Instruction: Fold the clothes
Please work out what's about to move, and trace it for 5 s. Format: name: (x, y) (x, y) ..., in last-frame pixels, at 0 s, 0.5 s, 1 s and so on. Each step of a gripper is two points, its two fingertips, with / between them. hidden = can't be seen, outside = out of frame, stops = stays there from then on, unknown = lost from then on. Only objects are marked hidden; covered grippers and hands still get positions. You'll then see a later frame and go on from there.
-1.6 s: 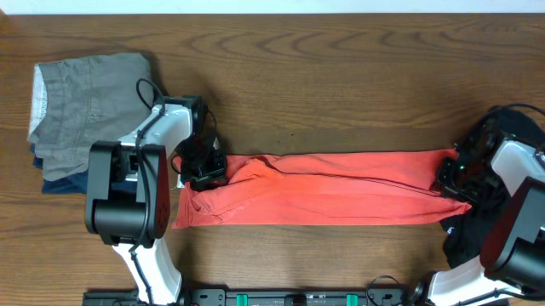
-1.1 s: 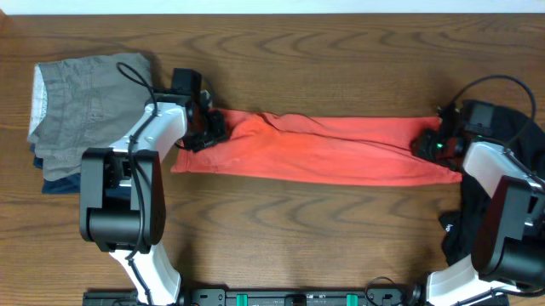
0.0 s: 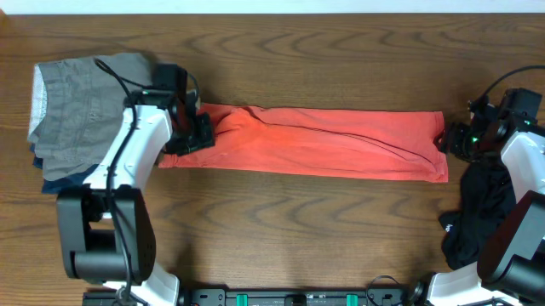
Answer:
red t-shirt: (305, 143) (305, 143) (305, 143) (305, 143) (305, 143) (305, 143) (305, 144) (303, 144) (296, 143) (288, 141) (285, 140)
robot's left gripper: (198, 148)/(212, 143) (182, 148)/(200, 143) (187, 118)/(206, 111) (226, 122)/(245, 118) (229, 120)/(248, 115) (211, 112)/(235, 105) (210, 130)/(234, 122) (204, 147)/(227, 141) (197, 154)/(221, 148) stops
robot's right gripper: (435, 141)/(458, 149) (437, 147)/(461, 156) (438, 148)/(462, 157) (438, 150)/(462, 159) (437, 151)/(461, 160) (432, 154)/(457, 163) (426, 150)/(442, 156) (437, 156)/(437, 156) (420, 126)/(420, 126) (349, 111)/(352, 111) (314, 128)/(326, 124)

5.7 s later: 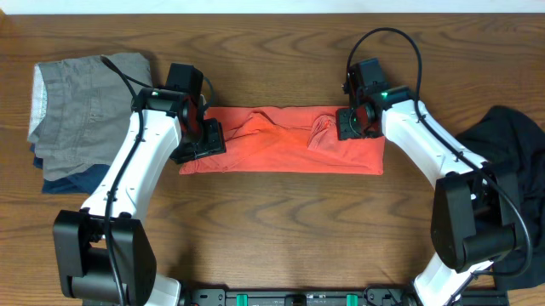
robot's left gripper: (197, 155)/(221, 149) (197, 155)/(221, 149) (197, 154)/(221, 149) (197, 155)/(221, 149) (197, 155)/(221, 149) (197, 155)/(222, 149) (197, 155)/(221, 149) (197, 155)/(221, 149) (194, 155)/(224, 148) (189, 145)/(225, 136) (181, 141)/(214, 135)
robot's right gripper: (339, 128)/(360, 127) (338, 131)/(358, 133) (330, 96)/(340, 98) (320, 112)/(337, 116) (307, 130)/(324, 132) (321, 132)/(321, 132) (315, 133)/(315, 133) (313, 138)/(314, 137) (316, 138)/(329, 137) (355, 138)/(369, 140) (352, 144)/(366, 145)

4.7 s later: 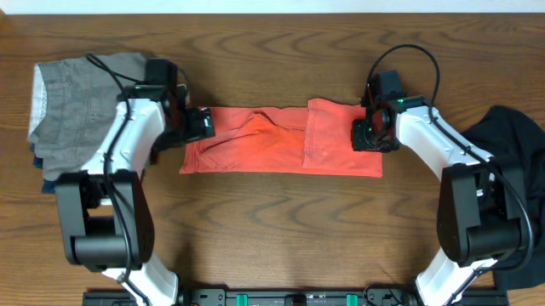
red t-shirt: (285, 140) (278, 141) (271, 142) (258, 143) (271, 142) (287, 144) (294, 144) (300, 144) (300, 144) (300, 144) (317, 144)
robot's left gripper: (177, 142)/(212, 132) (190, 141)/(218, 136) (205, 159)/(207, 158) (177, 136)/(178, 136) (213, 112)/(214, 112) (297, 121)/(298, 121) (321, 125)/(323, 126) (297, 117)/(321, 118) (248, 108)/(272, 106) (245, 139)/(268, 137) (243, 184)/(264, 182)
robot's right gripper: (353, 144)/(367, 145) (352, 144)/(366, 145) (352, 144)/(366, 145) (351, 146)/(365, 146) (352, 146)/(365, 146) (347, 149)/(360, 149) (338, 153)/(352, 152) (363, 162)/(377, 162) (339, 131)/(350, 130) (312, 167)/(320, 166) (343, 144)/(356, 144)

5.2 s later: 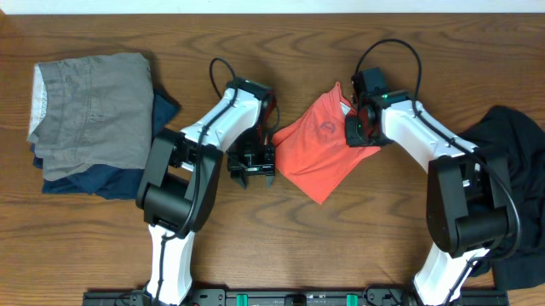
red t-shirt: (323, 144) (323, 144) (323, 149) (325, 158) (326, 159) (326, 159) (323, 159) (317, 159) (219, 110) (126, 91) (107, 104)
robot's left gripper: (248, 187)/(268, 186) (254, 110)/(280, 110) (267, 152)/(291, 152) (280, 195)/(298, 200) (265, 142)/(298, 144) (283, 118)/(314, 122) (291, 133)/(320, 135) (308, 141)/(309, 142) (195, 83)/(197, 83) (85, 78)/(89, 76) (44, 105)/(79, 77)
robot's right gripper: (354, 138)/(368, 138) (353, 136)/(368, 136) (350, 155)/(368, 156) (352, 164)/(373, 165) (354, 164)/(376, 165) (353, 164)/(376, 165) (353, 164)/(376, 165) (353, 167)/(376, 168) (357, 174)/(380, 175) stops

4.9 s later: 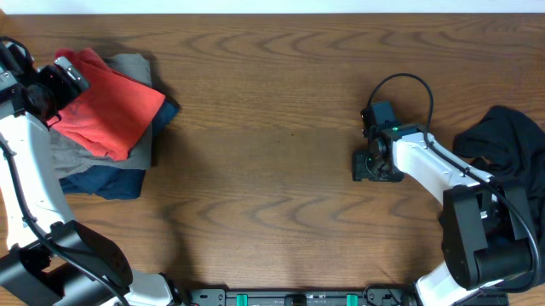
robot's left gripper: (44, 105)/(79, 76) (82, 98)/(117, 74) (183, 153)/(223, 144) (176, 184)/(218, 175) (151, 181)/(199, 176) (140, 190)/(189, 186) stops
robot's right gripper: (357, 174)/(381, 175) (348, 171)/(381, 173) (343, 181)/(380, 184) (361, 153)/(402, 159) (379, 168)/(423, 173) (392, 185)/(437, 194) (393, 187)/(438, 196) (394, 178)/(439, 179) (388, 169)/(434, 164) (384, 173)/(428, 168) (384, 173)/(428, 168)

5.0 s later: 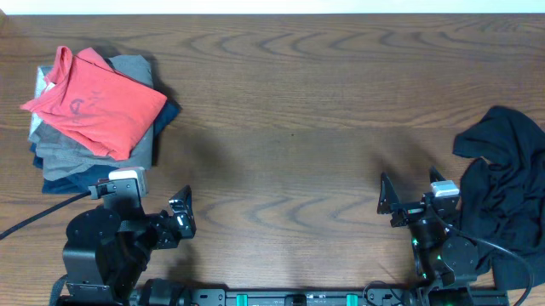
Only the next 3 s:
robot's left gripper: (140, 191)/(190, 186) (135, 194)/(185, 189) (147, 196)/(192, 191) (149, 171)/(193, 167) stops

